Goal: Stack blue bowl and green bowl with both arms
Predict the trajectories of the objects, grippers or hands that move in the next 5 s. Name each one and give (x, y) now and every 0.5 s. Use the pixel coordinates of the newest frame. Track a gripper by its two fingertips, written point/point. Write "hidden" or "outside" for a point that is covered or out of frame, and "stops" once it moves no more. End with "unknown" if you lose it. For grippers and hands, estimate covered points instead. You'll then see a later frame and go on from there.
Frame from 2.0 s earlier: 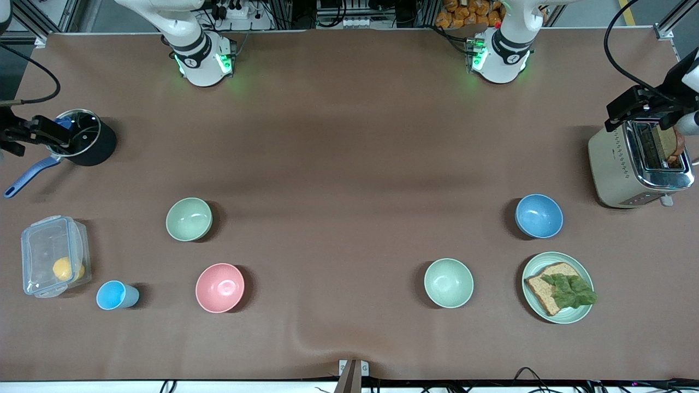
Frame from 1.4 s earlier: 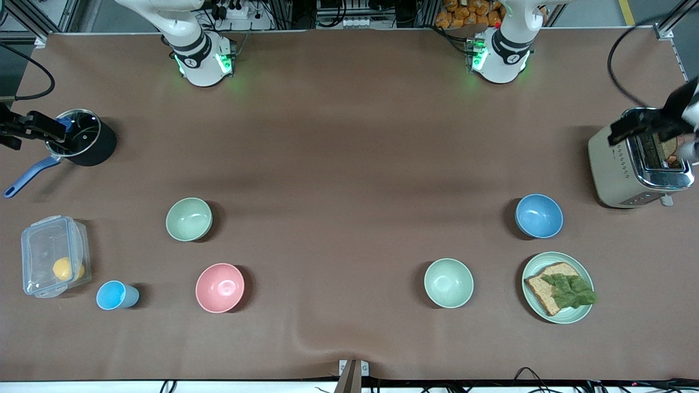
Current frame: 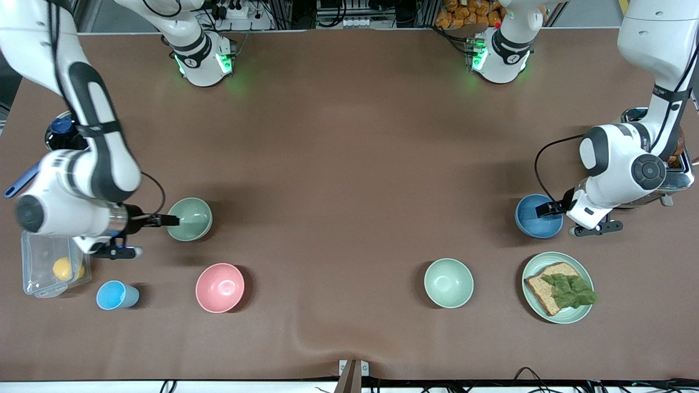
green bowl: (189, 219) (189, 219) (190, 219) (199, 214) (211, 209) (274, 200) (358, 170) (380, 176) (398, 181) stops
blue bowl: (538, 216) (538, 216) (538, 216) (535, 216) (532, 216) (500, 221) (478, 222) (450, 221) (428, 220) (426, 217) (420, 211)
robot's left gripper: (540, 216)/(568, 211) (542, 215)/(567, 210) (546, 215)/(560, 212) (555, 217)/(556, 217) (554, 216)/(555, 216) (520, 218)/(522, 218) (497, 218)/(499, 217) (471, 215)/(472, 215) (447, 215)/(448, 214) (446, 211)/(448, 211) (440, 202)/(441, 201)
robot's right gripper: (149, 221)/(176, 222) (162, 218)/(188, 218) (165, 215)/(188, 214) (182, 214)/(186, 214) (194, 210)/(195, 210) (258, 194)/(259, 195) (343, 161)/(345, 161) (382, 155)/(383, 155) (384, 171)/(385, 172) (373, 174)/(385, 184) (354, 164)/(370, 187)

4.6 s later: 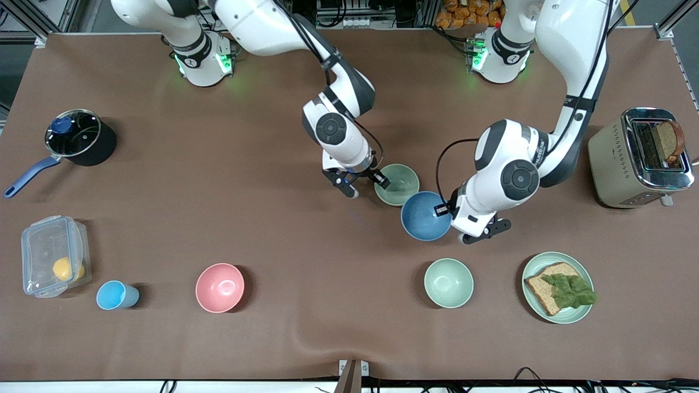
blue bowl: (426, 216) (419, 210) (412, 204) (404, 197) (400, 188) (398, 182) stops
robot's left gripper: (445, 210)/(447, 209) (438, 201)/(440, 201) (430, 200)/(432, 199) (421, 192)/(423, 191) (419, 186)/(420, 186) (418, 180)/(420, 179) (416, 180)/(418, 179) (415, 179)/(416, 178) (410, 180)/(419, 178) (410, 193)/(437, 187) (469, 189)/(503, 179)
robot's right gripper: (369, 172)/(383, 185) (356, 169)/(369, 193) (353, 186)/(361, 211) (357, 185)/(364, 210) (358, 185)/(365, 210) (358, 185)/(365, 210) (361, 186)/(367, 211) (361, 185)/(368, 210) (366, 180)/(373, 205) stops

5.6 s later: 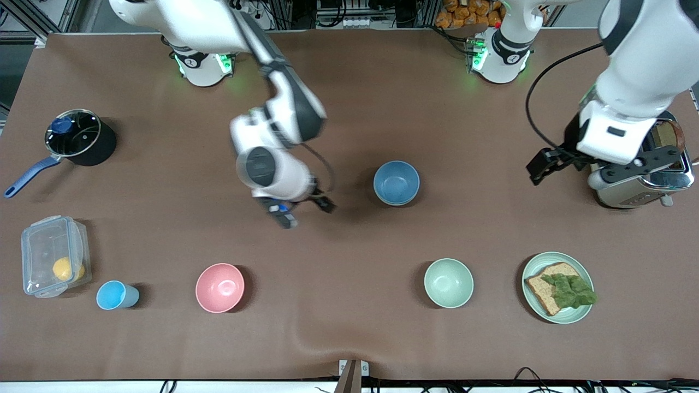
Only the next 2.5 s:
robot's left gripper: (535, 182)/(575, 168) (572, 169)/(616, 159) (601, 151)/(649, 145) (616, 141)/(665, 135) (612, 140)/(661, 135) (609, 139)/(656, 135)
robot's right gripper: (309, 182)/(330, 203) (205, 171)/(240, 181) (92, 159)/(132, 160) (67, 132)/(113, 129) (60, 133)/(107, 130) (62, 136)/(109, 133)

